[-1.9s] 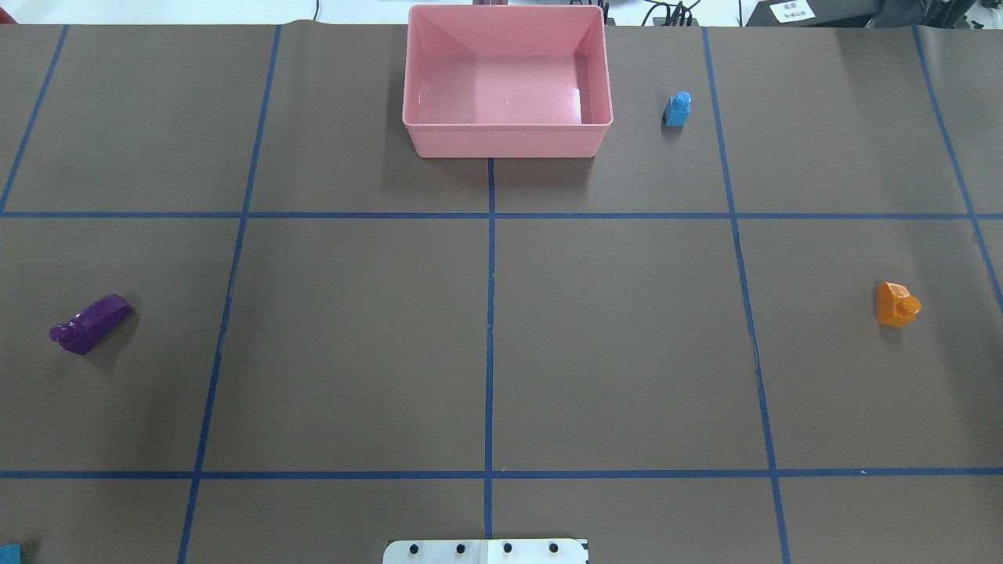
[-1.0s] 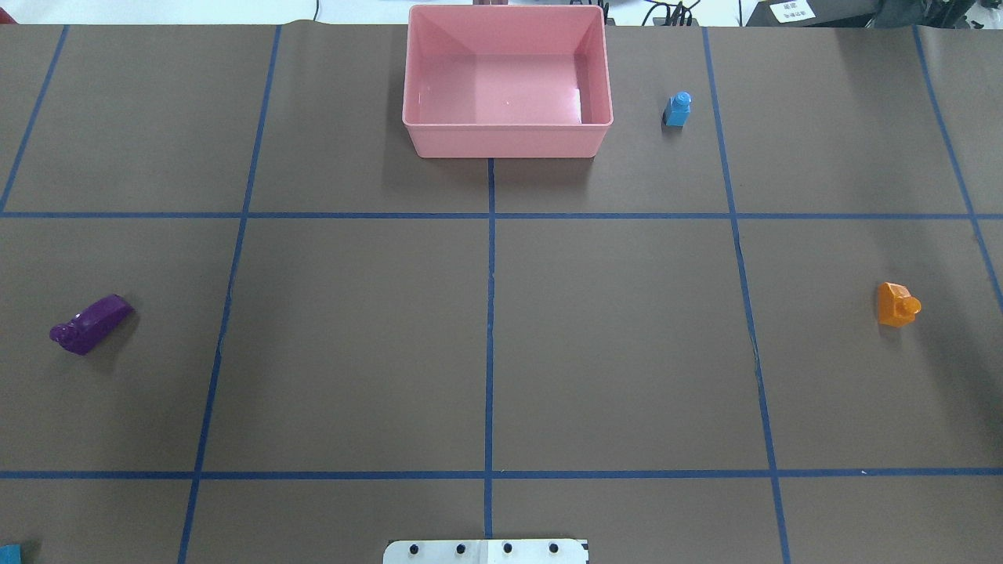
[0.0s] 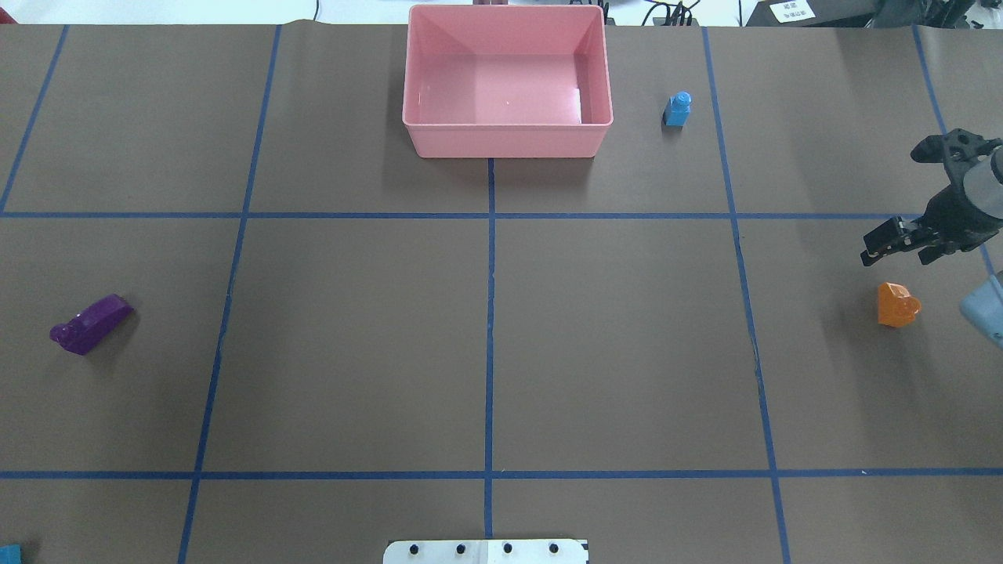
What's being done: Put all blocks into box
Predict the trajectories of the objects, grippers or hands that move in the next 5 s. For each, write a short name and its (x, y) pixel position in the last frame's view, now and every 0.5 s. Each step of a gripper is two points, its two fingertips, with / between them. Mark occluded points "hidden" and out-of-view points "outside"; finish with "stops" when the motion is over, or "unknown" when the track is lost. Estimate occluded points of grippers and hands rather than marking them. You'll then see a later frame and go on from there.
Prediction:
orange block: (896, 304) (896, 304) (894, 303) (897, 283) (922, 224) (907, 116) (856, 41) (755, 17) (686, 2) hidden hidden
purple block: (91, 323) (91, 323) (91, 323) (91, 323) (91, 323) (91, 323) (91, 323) (91, 323) (91, 323) (92, 325) (94, 285)
robot's left gripper: outside outside outside outside outside/(19, 241) (11, 283)/(70, 305) (44, 298)/(97, 324) (59, 299)/(108, 325) (81, 316)/(112, 334) (94, 325)/(111, 336) (89, 288)/(110, 296)
robot's right gripper: (868, 263)/(923, 261) (878, 300)/(934, 300) (881, 308)/(923, 310) (882, 295)/(903, 296) (911, 233)/(932, 236) (897, 121)/(917, 126) (842, 43)/(863, 48) (733, 8)/(755, 10) outside outside outside

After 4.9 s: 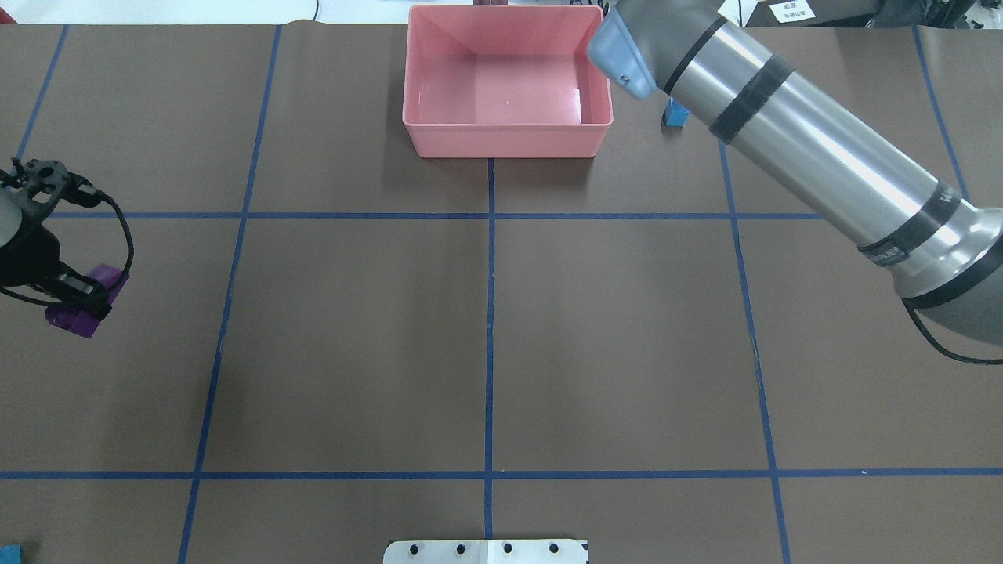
orange block: hidden (530, 25) (523, 107) stops
purple block: (86, 301) (146, 183) (210, 63) hidden hidden (453, 15) (464, 25) (457, 26) (477, 84) (479, 97) (480, 97)
small blue block: (677, 108) hidden (677, 108) (677, 108) (677, 108) (677, 108) (677, 108) (681, 108) (690, 74) hidden (564, 8)
robot's left gripper: (87, 299)/(107, 307) (147, 187)/(171, 191) (218, 60)/(244, 56) outside outside (449, 11)/(471, 5) (457, 22)/(479, 16) (451, 26)/(473, 20) (455, 21)/(489, 9) (432, 10)/outside (319, 29)/(393, 28)
robot's right gripper: outside (522, 12)/(544, 10) outside (663, 19)/(720, 7) (693, 70)/(747, 53) (676, 104)/(725, 90) (666, 118)/(711, 107) (677, 121)/(695, 117) (681, 78)/(700, 75) (640, 2)/outside (574, 2)/(596, 0)

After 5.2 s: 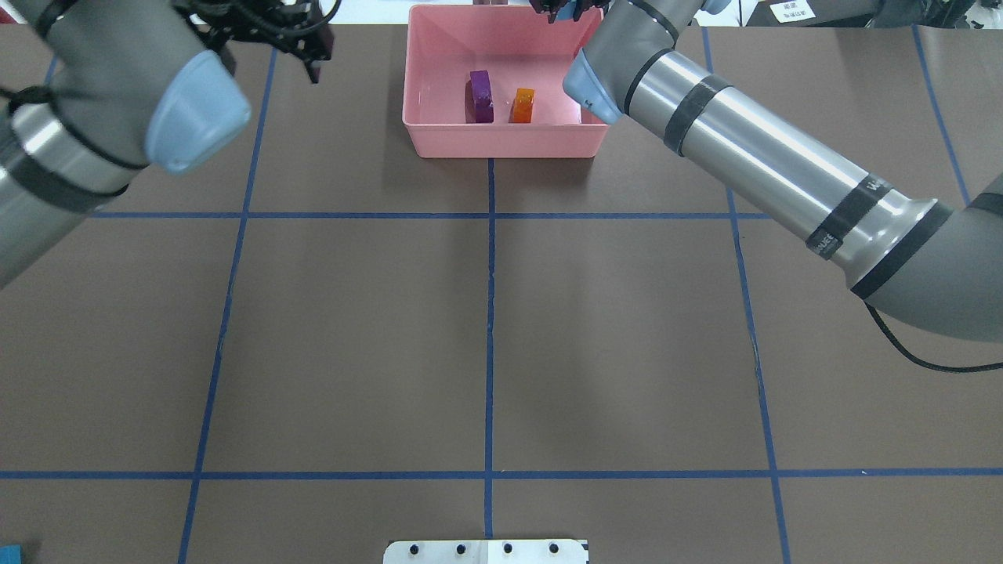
small blue block: (564, 8) (544, 34) (548, 81) (558, 81) stops
robot's left gripper: (239, 66)/(315, 72) (54, 189)/(137, 201) outside/(4, 308) outside outside outside/(29, 491) outside/(28, 538) outside/(30, 560) outside outside outside
robot's right gripper: (557, 16)/(577, 14) (536, 35)/(556, 33) (525, 35)/(566, 30) (521, 10)/(577, 7) outside outside outside outside/(687, 2) (674, 49)/(746, 50) (744, 113)/(822, 109) (799, 160)/(876, 149)

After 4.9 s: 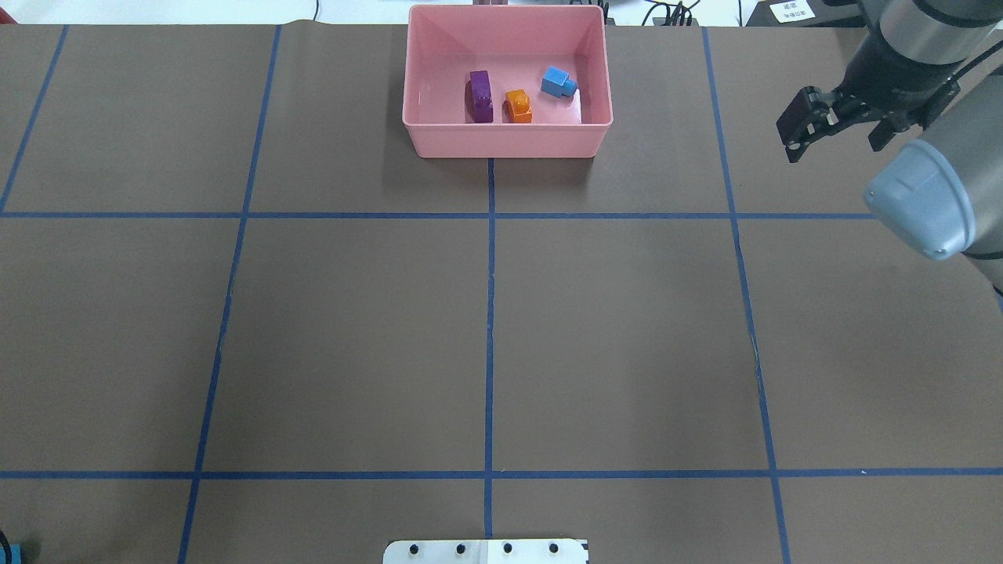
long blue block: (8, 556) (11, 556) (14, 554) (57, 543) (101, 525) (156, 470) (226, 386) (305, 293) (372, 224) (419, 186) (461, 156)
robot's left gripper: outside outside outside outside (85, 530)/(105, 521) (138, 468)/(156, 461) (205, 386)/(222, 377) (304, 271)/(321, 261) (364, 206)/(382, 195) (386, 191)/(404, 180) (428, 156)/(446, 145)
robot's right gripper: (791, 155)/(869, 144) (841, 169)/(919, 154) (882, 166)/(960, 148) (942, 173)/outside outside outside outside outside outside outside outside

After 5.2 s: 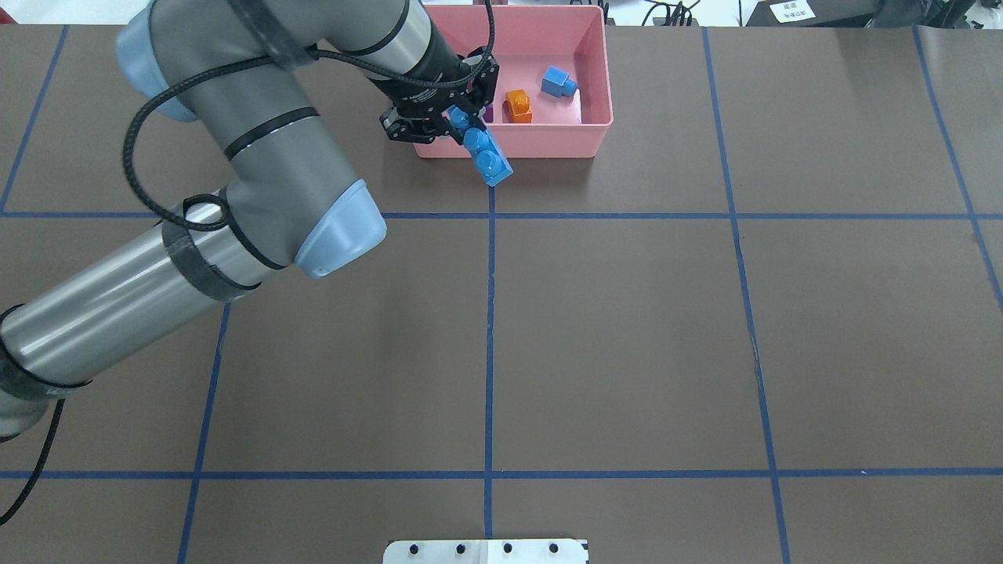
orange block: (519, 107) (519, 107) (520, 107) (531, 107) (538, 108) (544, 109) (545, 110) (546, 111) (552, 122) stops
long blue block: (478, 144) (522, 89) (521, 64) (509, 104) stops
green block: hidden hidden hidden hidden hidden (683, 60) (627, 51) (559, 45) (516, 61) stops
robot's left gripper: (459, 131)/(477, 120) (509, 72)/(524, 61) (502, 50)/(516, 39) (478, 43)/(509, 17) (385, 26)/outside (238, 58)/(297, 34) (99, 97)/(165, 91) (3, 133)/(75, 134) outside/(45, 142) outside outside
robot's right gripper: outside outside outside outside (914, 65)/(939, 64) (701, 46)/(725, 47) (602, 30)/(624, 30) (551, 27)/(572, 27) (535, 15)/(586, 8) (671, 14)/(728, 4) (866, 57)/(922, 44)

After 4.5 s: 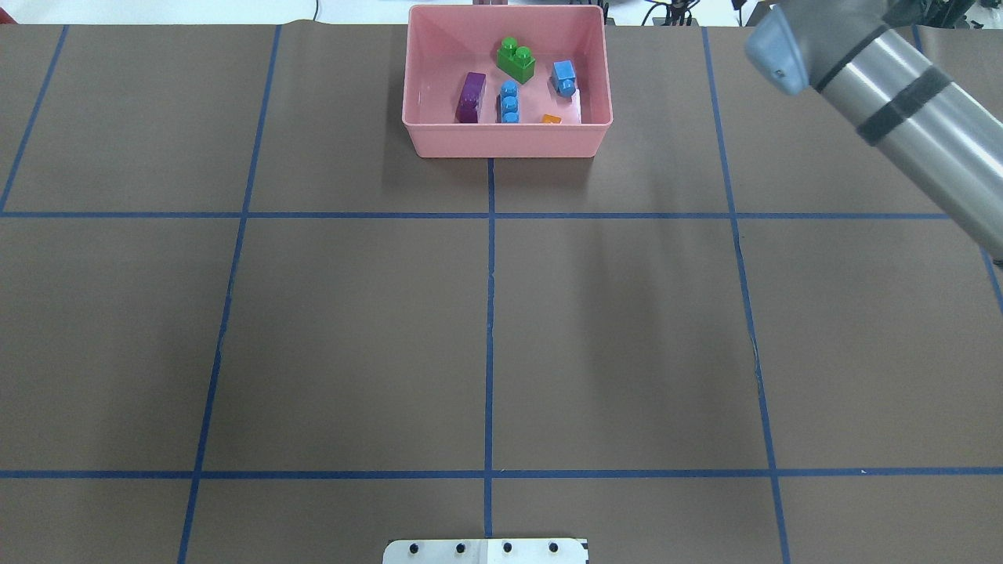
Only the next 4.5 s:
robot's right gripper: (679, 15)/(736, 5) (874, 60)/(930, 46) outside outside outside outside outside outside stops

